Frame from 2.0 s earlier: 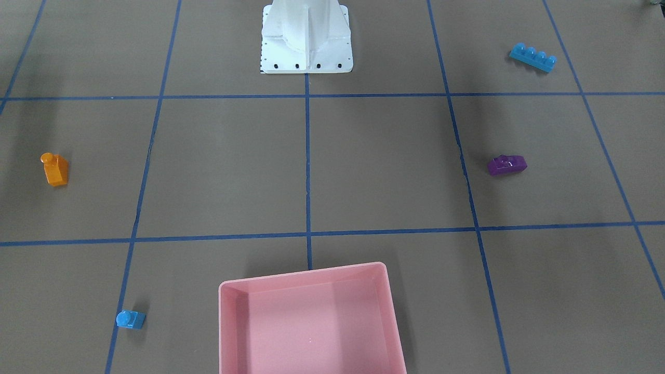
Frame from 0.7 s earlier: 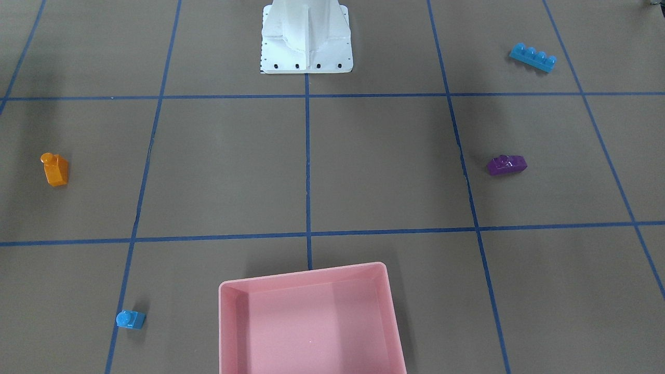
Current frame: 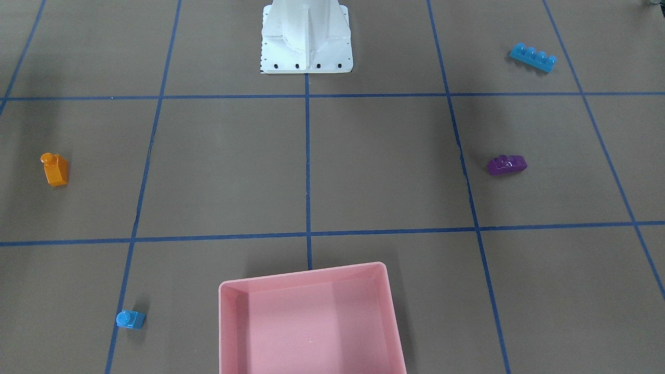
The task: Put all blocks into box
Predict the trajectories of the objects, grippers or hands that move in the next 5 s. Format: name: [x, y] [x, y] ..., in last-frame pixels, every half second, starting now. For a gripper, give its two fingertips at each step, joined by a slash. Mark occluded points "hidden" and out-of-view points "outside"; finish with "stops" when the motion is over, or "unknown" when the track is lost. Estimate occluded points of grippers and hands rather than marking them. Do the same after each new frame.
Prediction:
orange block: [55, 169] [55, 169] [55, 169] [55, 169] [55, 169] [61, 184] [70, 204] [121, 248] [195, 298] [238, 323] [246, 317]
robot's right gripper: outside outside [44, 159]/[2, 167] [61, 161]/[22, 170] [66, 162]/[32, 169] [61, 165]/[46, 168] [68, 185]/[52, 190] [126, 232]/[108, 236] [215, 298]/[195, 300] [249, 315]/[231, 315] [260, 313]/[241, 313]

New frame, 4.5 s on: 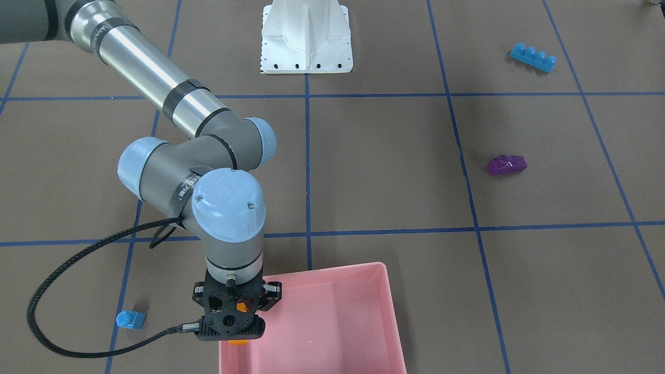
orange block: [239, 323] [246, 317] [254, 312] stops
robot's left gripper: outside outside outside outside [644, 145]/[605, 118] [565, 161]/[535, 135] [531, 169]/[507, 143] [525, 176]/[502, 150] [518, 174]/[498, 152] [508, 168]/[500, 159] [504, 161]/[492, 153]
robot's right gripper: [249, 315]/[231, 315] [260, 313]/[242, 312] [278, 305]/[229, 306] [231, 263]/[178, 270] [111, 193]/[58, 202] [22, 144]/outside outside outside stops

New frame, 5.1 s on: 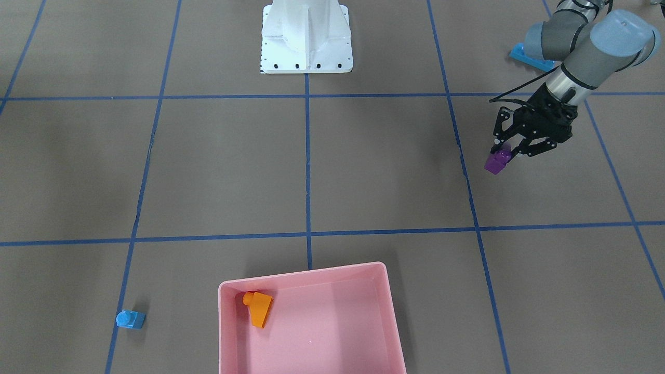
purple block: [499, 159] [456, 223] [414, 287] [376, 318] [356, 311] [360, 308] stops
small blue block: [130, 320] [130, 320] [130, 320] [130, 320] [130, 320] [130, 320] [130, 320] [145, 329] [175, 345] [205, 362] [227, 361]
robot's left gripper: [503, 161]/[491, 154] [469, 194]/[455, 193] [416, 275]/[400, 280] [382, 303]/[356, 311] [381, 278]/[335, 285] [403, 257]/[358, 258] [403, 254]/[358, 255] [402, 254]/[357, 255] [405, 248]/[361, 247] [443, 223]/[400, 215] [451, 218]/[408, 209]
robot's right gripper: outside outside outside [35, 276]/outside [83, 297]/[29, 305] [131, 319]/[85, 319] [151, 321]/[111, 316] [140, 321]/[124, 319] [140, 344]/[123, 341] [206, 370]/[188, 366] [256, 359]/[225, 352]

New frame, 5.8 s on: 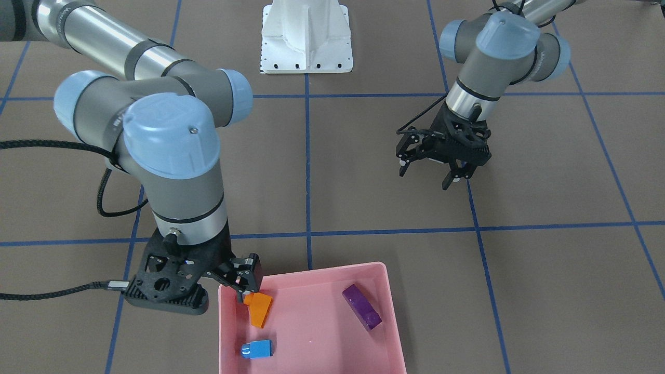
robot's left gripper: [442, 187]/[403, 174] [507, 134]/[470, 117] [557, 107]/[526, 87] [572, 79]/[551, 55] [575, 66]/[563, 40] [563, 78]/[555, 53] [551, 74]/[546, 49] [548, 72]/[544, 46] [551, 73]/[547, 48] stops
robot's right gripper: [239, 297]/[184, 289] [163, 251]/[108, 248] [106, 221]/[50, 221] [100, 215]/[44, 215] [98, 214]/[43, 214] [91, 211]/[36, 210] [86, 210]/[31, 209] stops

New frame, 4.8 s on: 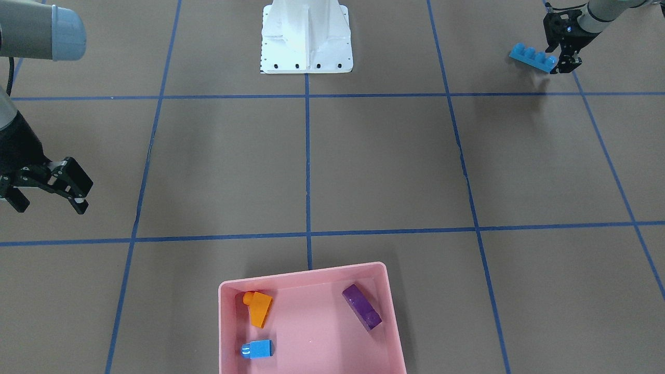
long blue block: [533, 57] [532, 59] [531, 61] [530, 63] [525, 63] [502, 67] [475, 72] [445, 83] [407, 116] [372, 181] [344, 255]
robot's left gripper: [552, 73]/[548, 53] [551, 74]/[548, 54] [551, 73]/[548, 56] [549, 70]/[547, 60] [544, 68]/[541, 59] [526, 63]/[520, 54] [485, 62]/[478, 53] [448, 78]/[440, 68] [408, 108]/[398, 98] [377, 152]/[363, 144] [345, 235]/[329, 230]
robot's right gripper: [83, 211]/[28, 209] [82, 210]/[28, 209] [82, 210]/[28, 209] [83, 210]/[28, 209] [80, 211]/[25, 209] [74, 210]/[19, 209] [54, 212]/outside outside outside outside outside

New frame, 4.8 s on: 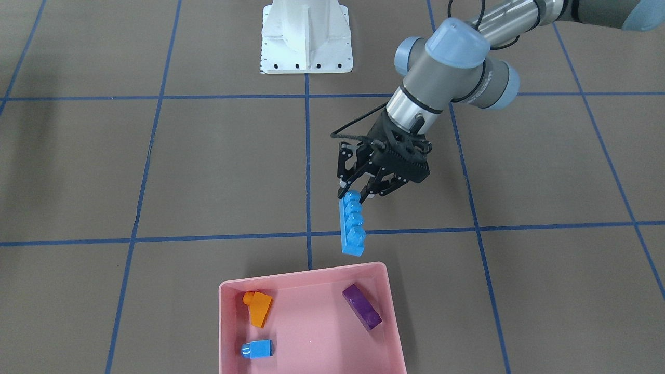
long blue block: [352, 223] [332, 300] [317, 324] [302, 339] [292, 350] stops
robot's left gripper: [356, 201]/[341, 195] [334, 269]/[316, 265] [335, 296]/[310, 295] [334, 276]/[285, 267] [341, 259]/[293, 248] [338, 255]/[289, 242] [333, 249]/[282, 234] [332, 236]/[281, 218] [331, 231]/[279, 211] [328, 230]/[275, 209] [325, 229]/[272, 208]

